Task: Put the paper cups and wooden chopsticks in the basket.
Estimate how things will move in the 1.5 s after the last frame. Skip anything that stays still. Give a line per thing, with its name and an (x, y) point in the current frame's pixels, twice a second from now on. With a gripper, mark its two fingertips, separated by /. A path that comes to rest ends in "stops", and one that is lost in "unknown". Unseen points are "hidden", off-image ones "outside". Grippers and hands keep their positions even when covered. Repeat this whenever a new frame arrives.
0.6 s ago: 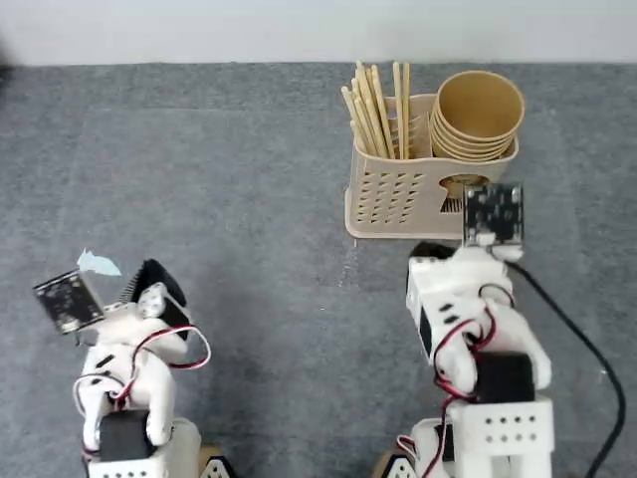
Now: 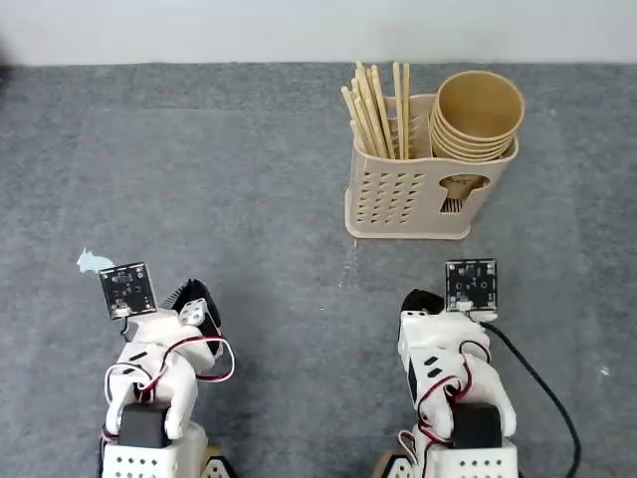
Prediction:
left gripper: (189, 282)/(195, 281) (192, 314)/(198, 312) (193, 329)/(199, 327) (193, 329)/(199, 327)
right gripper: (411, 294)/(418, 292) (406, 335)/(413, 333) (406, 349)/(413, 347) (406, 349)/(413, 347)

